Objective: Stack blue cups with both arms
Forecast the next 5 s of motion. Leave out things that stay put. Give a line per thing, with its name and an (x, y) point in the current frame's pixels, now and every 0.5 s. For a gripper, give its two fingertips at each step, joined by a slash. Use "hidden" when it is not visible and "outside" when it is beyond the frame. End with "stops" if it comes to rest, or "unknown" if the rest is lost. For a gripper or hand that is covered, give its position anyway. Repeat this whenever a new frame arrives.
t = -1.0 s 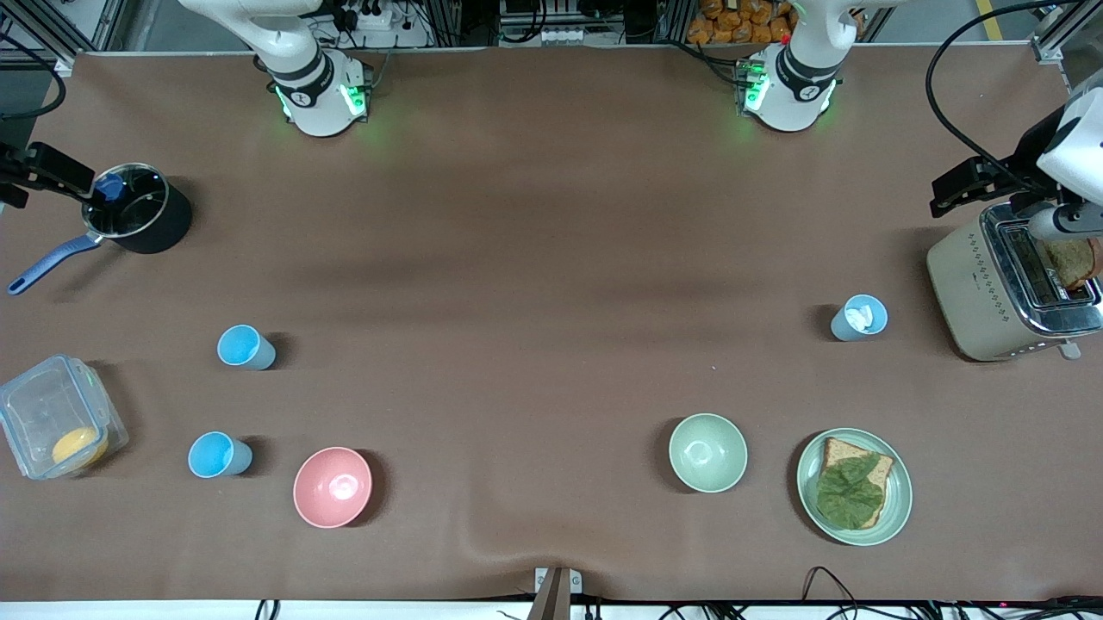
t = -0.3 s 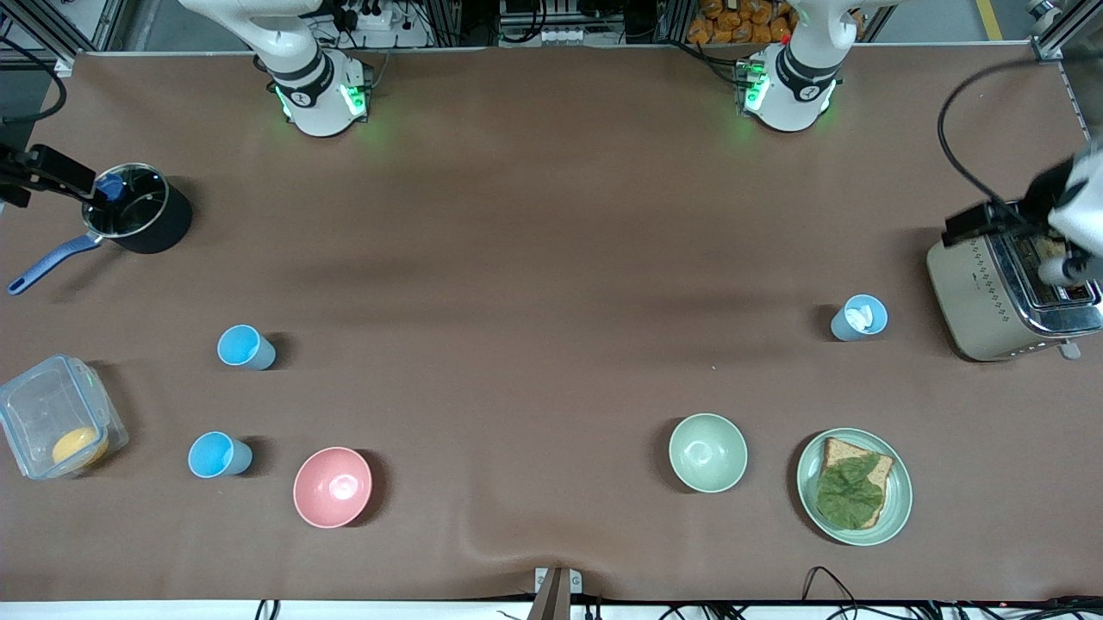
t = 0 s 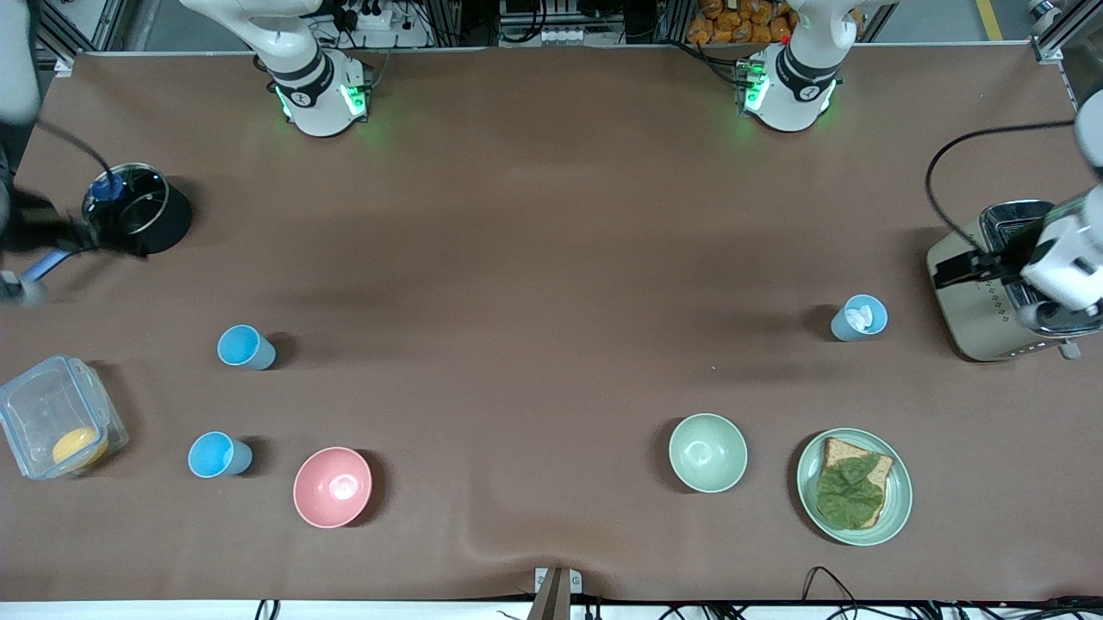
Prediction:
blue cup: (246, 348) (246, 348) (246, 348) (246, 348) (246, 348) (248, 346) (247, 338) (240, 322) (275, 294) (327, 270) (420, 254)
blue cup with white contents: (858, 317) (858, 317) (858, 317) (858, 317) (858, 317) (857, 317) (838, 312) (765, 298) (656, 277) (570, 263) (549, 269)
robot's left gripper: (939, 283)/(1000, 278) (891, 299)/(941, 294) (868, 310)/(913, 305) (863, 312)/(904, 307) (864, 315)/(894, 311) (876, 317)/(877, 317) (862, 311)/(863, 311) (786, 294)/(788, 294) (672, 269)/(674, 268) (572, 257)/(574, 256) (555, 267)/(561, 265)
robot's right gripper: (83, 248)/(144, 253) (117, 309)/(166, 318) (151, 327)/(195, 336) (184, 333)/(228, 339) (196, 337)/(239, 343) (222, 338)/(243, 341) (234, 337)/(236, 338) (216, 314)/(218, 314) (219, 274)/(221, 274) (309, 276)/(311, 276) (402, 258)/(405, 258)

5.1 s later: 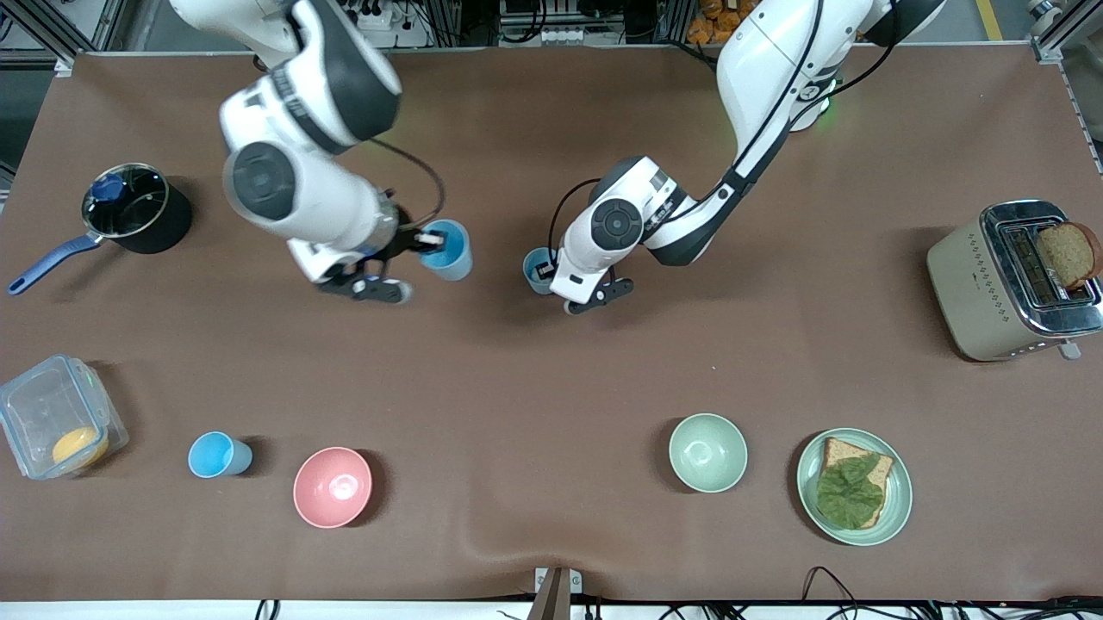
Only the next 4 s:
blue cup: (446, 250) (487, 242) (522, 240) (547, 247) (548, 252) stops
robot's left gripper: (553, 272)/(567, 266) (555, 266)/(598, 244) (667, 281)/(717, 260) (802, 299)/(854, 283) (860, 280)/(920, 264) (906, 241)/(973, 227) (941, 224)/(1014, 214) stops
robot's right gripper: (429, 246)/(431, 247) (446, 246)/(449, 246) (514, 231)/(516, 232) (526, 245)/(528, 246) (531, 242)/(533, 242) (532, 241)/(540, 243) (440, 270)/(487, 277) (269, 281)/(326, 283) (135, 217)/(196, 217)

